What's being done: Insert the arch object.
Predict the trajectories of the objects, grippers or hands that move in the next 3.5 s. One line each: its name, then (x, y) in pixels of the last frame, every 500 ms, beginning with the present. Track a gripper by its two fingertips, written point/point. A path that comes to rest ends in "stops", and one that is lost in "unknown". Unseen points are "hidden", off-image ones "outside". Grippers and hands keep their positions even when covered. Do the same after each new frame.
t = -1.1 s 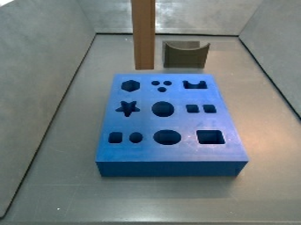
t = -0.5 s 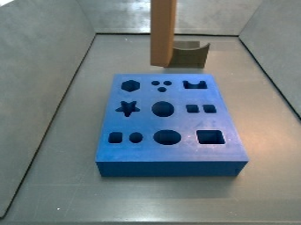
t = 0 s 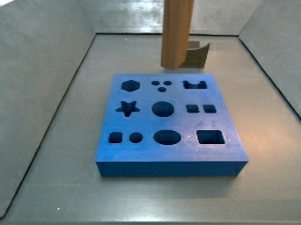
brown arch peg: (178, 22) (189, 30) (194, 32) (199, 35) (203, 38) (202, 46) (202, 54) (201, 60)
robot gripper: outside (202, 8)/(190, 6) (204, 14)/(195, 10) (206, 20)/(200, 15) (208, 25)/(204, 20) (207, 33)/(203, 27) (207, 40)/(203, 34) (206, 46)/(203, 39)

